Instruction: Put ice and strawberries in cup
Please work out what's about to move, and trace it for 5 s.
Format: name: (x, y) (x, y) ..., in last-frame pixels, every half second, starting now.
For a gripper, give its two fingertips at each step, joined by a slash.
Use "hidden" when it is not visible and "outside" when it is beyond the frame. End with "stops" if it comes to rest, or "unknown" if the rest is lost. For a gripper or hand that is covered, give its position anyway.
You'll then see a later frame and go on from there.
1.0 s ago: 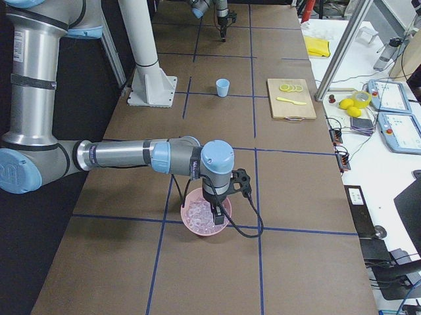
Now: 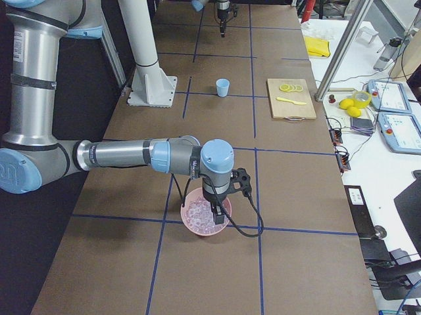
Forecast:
small red strawberry: (222, 35) (225, 43) (227, 50) (227, 61) (226, 74) hidden hidden hidden hidden hidden hidden
right gripper: (222, 37)/(222, 35) (225, 44)/(225, 42) (227, 51)/(227, 49) (227, 63)/(227, 61) (226, 75)/(226, 73) (226, 68)/(225, 66) (226, 61)/(225, 58) (229, 46)/(228, 43) (236, 22)/(235, 19) outside outside

